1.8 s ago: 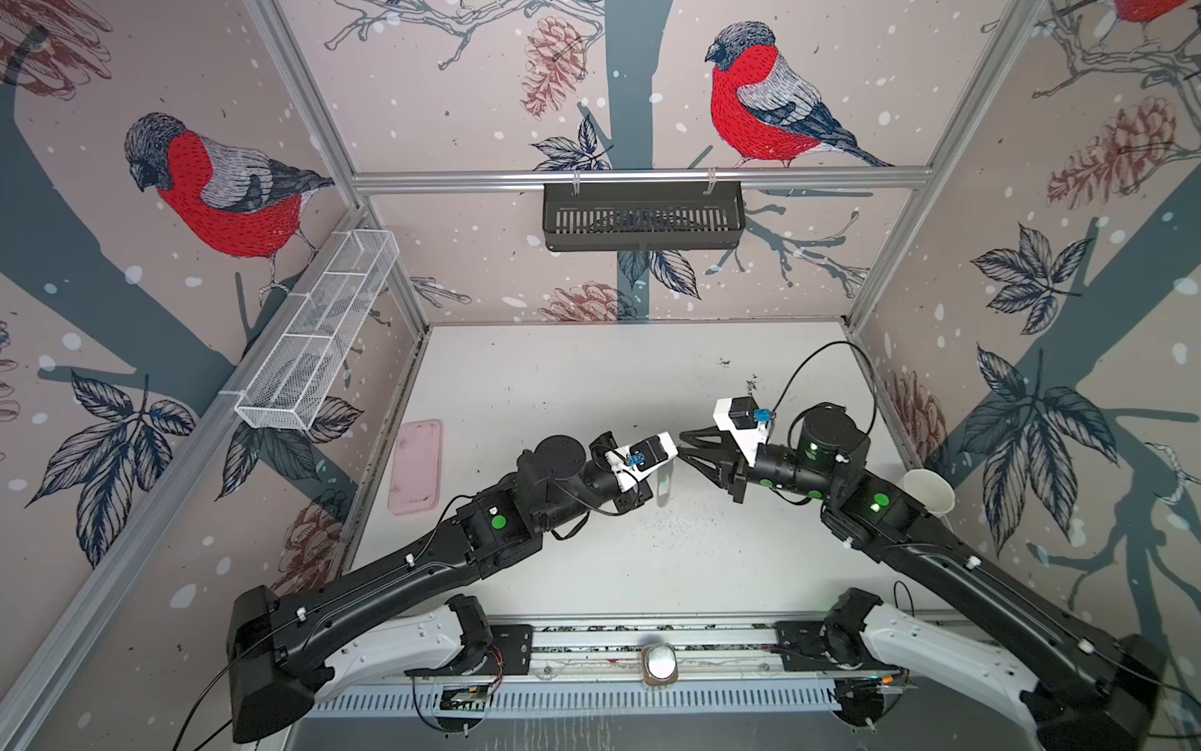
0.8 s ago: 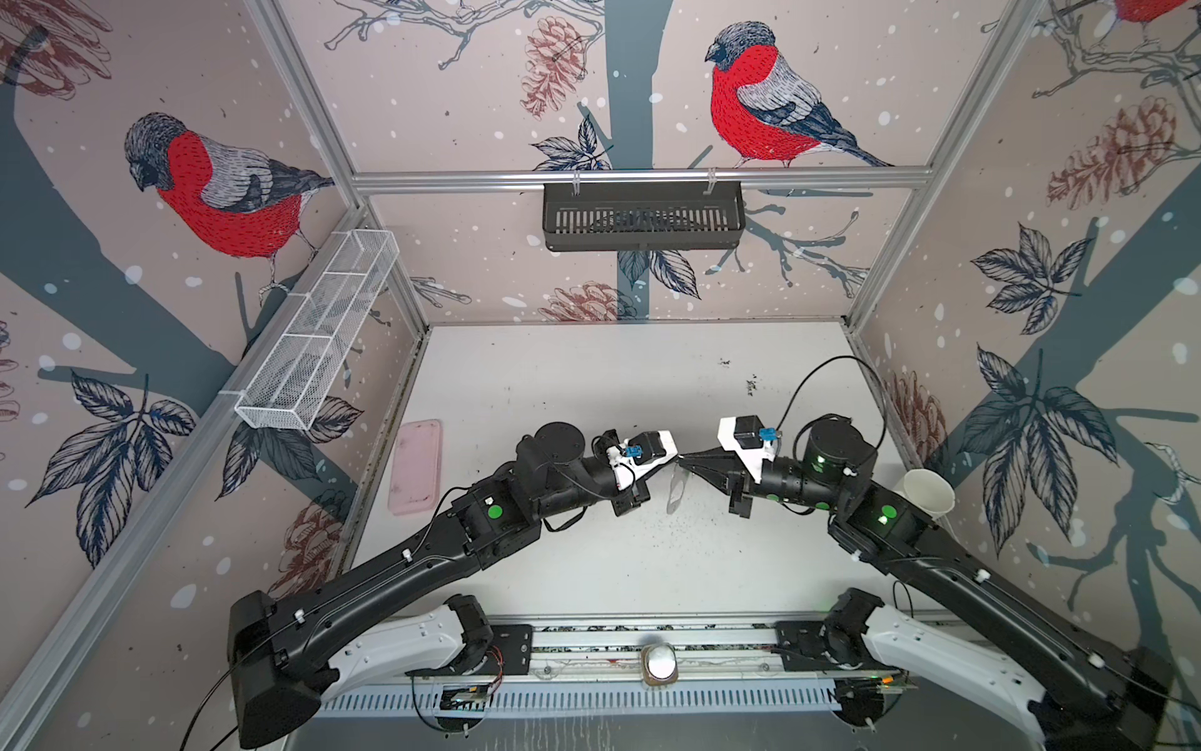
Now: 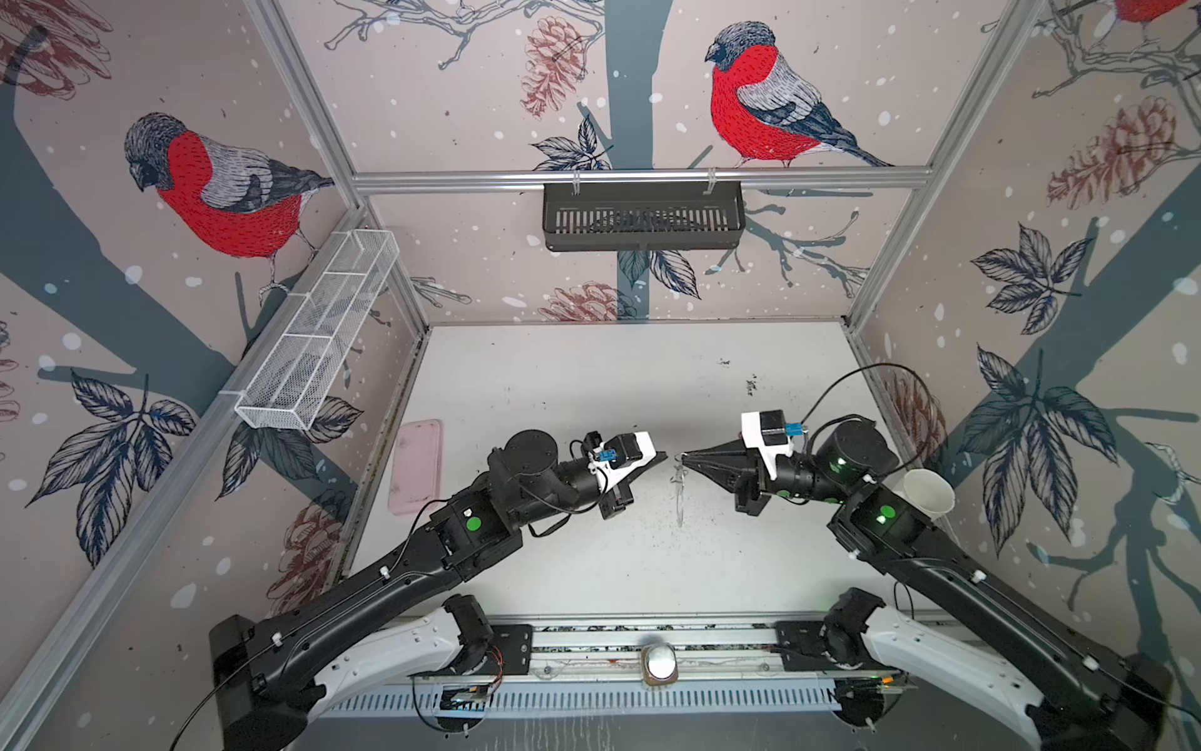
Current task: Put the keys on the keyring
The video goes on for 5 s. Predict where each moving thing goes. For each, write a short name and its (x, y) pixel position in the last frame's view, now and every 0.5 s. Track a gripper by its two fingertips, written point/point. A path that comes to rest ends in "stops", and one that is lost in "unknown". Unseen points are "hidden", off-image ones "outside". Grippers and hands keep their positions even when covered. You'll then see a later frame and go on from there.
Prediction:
keyring with flat metal tag: (679, 490) (678, 488) (677, 488) (671, 490) (666, 492) (666, 488) (668, 486) (664, 426) (662, 436) hidden hidden
key with green tag: (676, 477) (674, 474) (674, 472) (668, 474) (659, 477) (653, 479) (651, 481) (666, 439) hidden hidden hidden
robot's left gripper: (665, 454)/(666, 456) (664, 460)/(665, 462) (669, 459)/(672, 466) (666, 454)/(669, 463) (664, 450)/(668, 460) (667, 452)/(669, 459) (668, 452)/(668, 453) (649, 411)/(649, 412) (641, 409)/(641, 410) stops
robot's right gripper: (685, 463)/(685, 462) (681, 463)/(681, 462) (679, 463)/(679, 462) (679, 461)/(679, 461) (677, 464)/(677, 464) (673, 463)/(673, 462) (671, 458)/(671, 457) (684, 447)/(690, 430) (717, 414)/(733, 408) (757, 438)/(772, 442) (766, 442)/(776, 446)

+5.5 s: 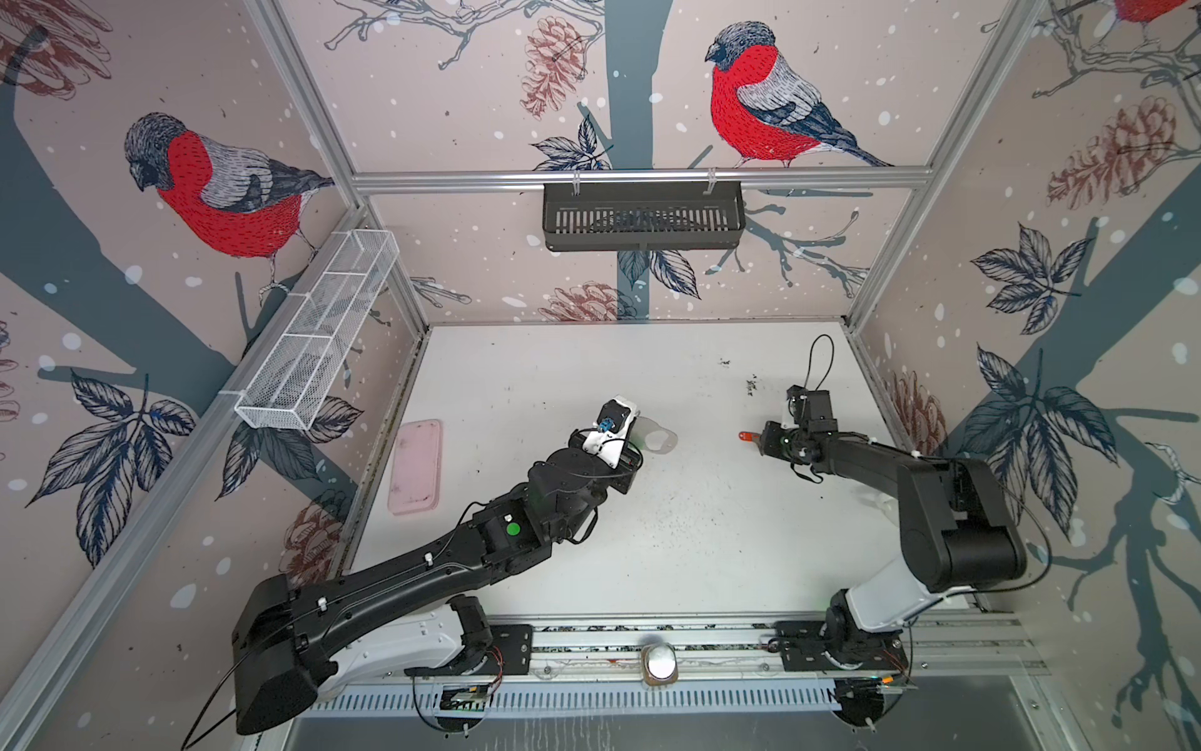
keyring with flat metal tag: (649, 434) (645, 437) (644, 441) (649, 443) (652, 444) (655, 445) (661, 450) (668, 460) (670, 463) stops
key with green tag: hidden hidden hidden (634, 451) hidden hidden hidden hidden hidden hidden (664, 467)
key with red tag: (751, 436) (751, 436) (749, 433) (736, 430) (710, 431) (683, 432) (674, 449) (672, 449) (684, 429) (682, 438) (682, 446)
robot's left gripper: (633, 419)/(633, 419) (630, 419)/(631, 419) (630, 419)/(630, 419) (630, 419)/(631, 419) (634, 419)/(634, 419) (642, 420)/(642, 421) (651, 427)/(651, 428) (665, 441)/(666, 441) stops
robot's right gripper: (762, 435)/(771, 439) (761, 432)/(768, 434) (762, 432)/(763, 433) (753, 417)/(753, 417) (730, 406)/(730, 406) (700, 424)/(700, 424) (687, 441)/(688, 441) (678, 441)/(678, 441) (697, 419)/(697, 419) (689, 429)/(689, 429) (688, 443)/(688, 443)

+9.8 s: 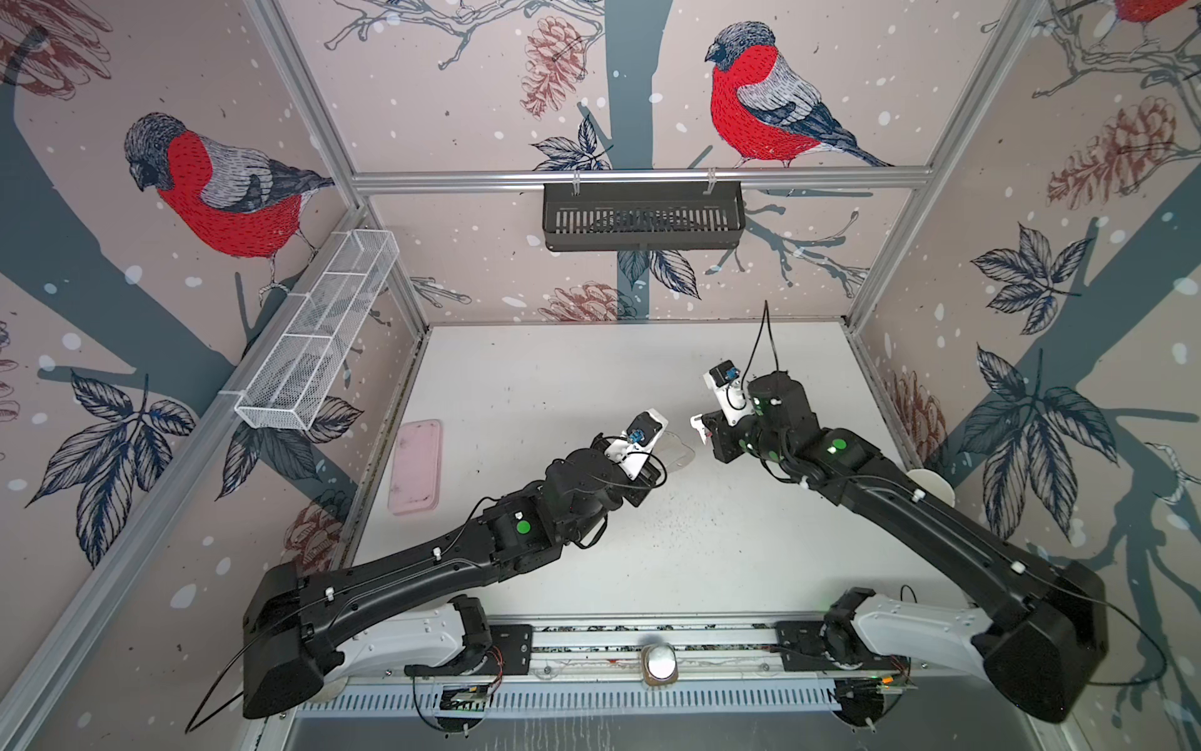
key with red tag: (700, 430) hidden (726, 473) stops
robot's right gripper: (703, 418)/(703, 418) (727, 434)/(727, 434) (720, 456)/(720, 456) (710, 454)/(710, 454) stops

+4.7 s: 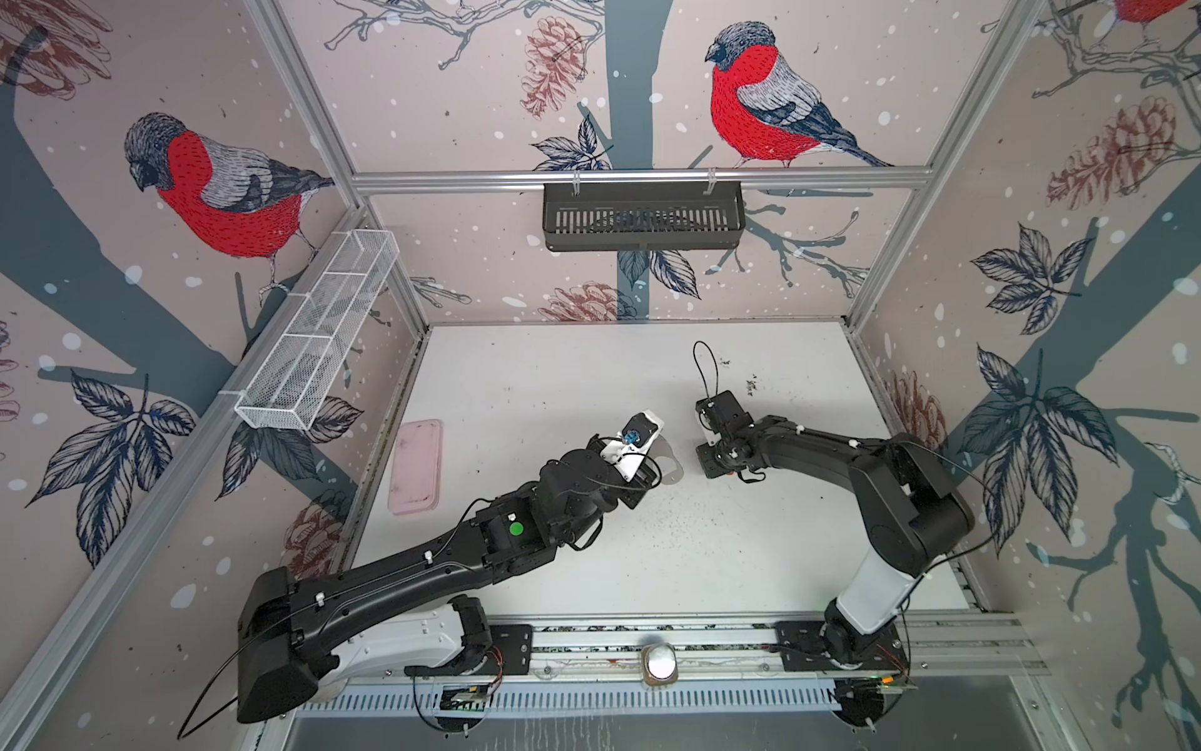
keyring with flat metal tag: (666, 458) (664, 458) (662, 458) (661, 462) (665, 471) (675, 487) (671, 483) (677, 481) stops
key with red tag: (724, 471) (726, 471) (730, 471) (707, 452) (690, 449) (680, 465) (681, 471) stops
robot's left gripper: (654, 434)/(654, 435) (654, 434)/(655, 434) (654, 434)/(655, 434) (652, 435)/(653, 436) (656, 448)/(657, 449) (670, 462)/(671, 463) (665, 454)/(666, 454) (669, 456)/(670, 457) (676, 460)/(676, 460) stops
robot's right gripper: (707, 458)/(712, 457) (710, 454)/(714, 453) (715, 453)/(715, 453) (711, 422)/(711, 422) (693, 443)/(693, 443) (681, 458)/(681, 458) stops

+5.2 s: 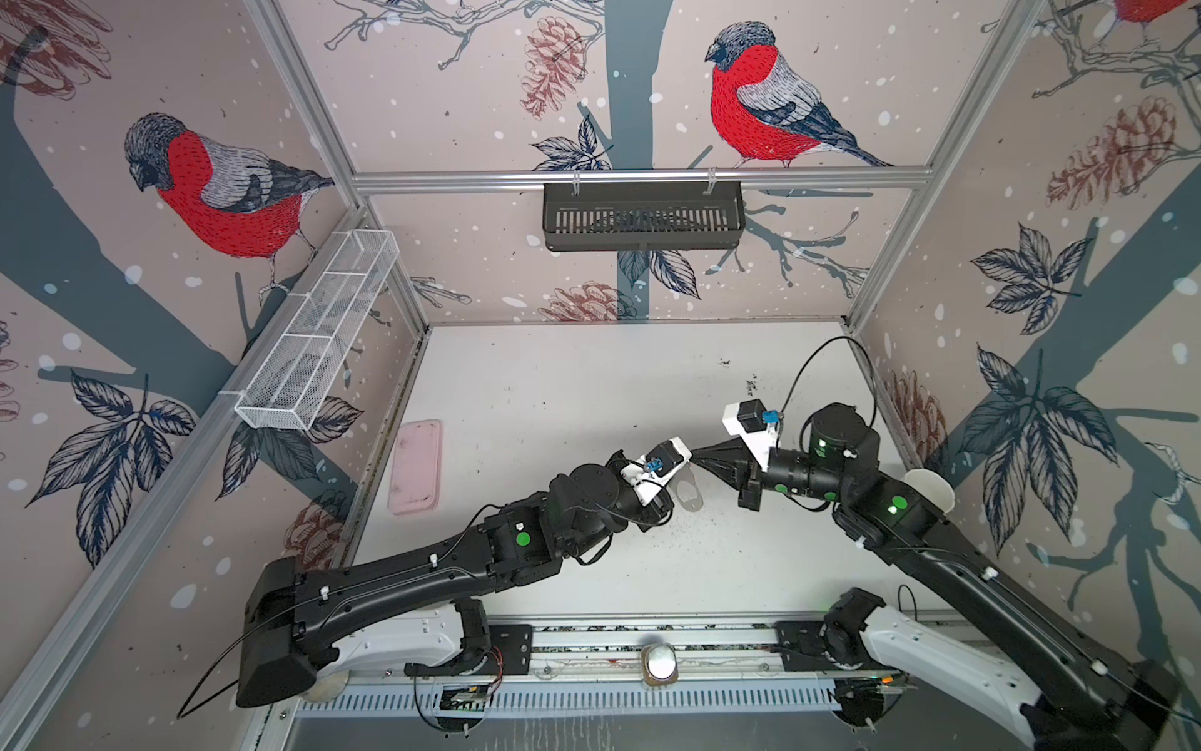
keyring with flat metal tag: (687, 486) (683, 486) (681, 488) (678, 486) (674, 484) (671, 481) (669, 477) (666, 473) stops
key with red tag: (689, 471) (689, 471) (687, 473) (681, 474) (676, 475) (671, 473) (667, 469) stops
robot's left gripper: (681, 460)/(682, 461) (680, 462)/(680, 463) (675, 467)/(676, 468) (669, 472)/(670, 473) (667, 467)/(667, 468) (673, 454)/(673, 455) (649, 434)/(650, 435) (656, 441)/(656, 441) stops
robot's right gripper: (692, 456)/(692, 456) (694, 455)/(694, 455) (693, 457)/(693, 457) (686, 463)/(686, 463) (680, 466)/(680, 466) (686, 463)/(692, 448) (706, 438)/(715, 426) (692, 437)/(694, 432) (671, 455)/(674, 447) stops

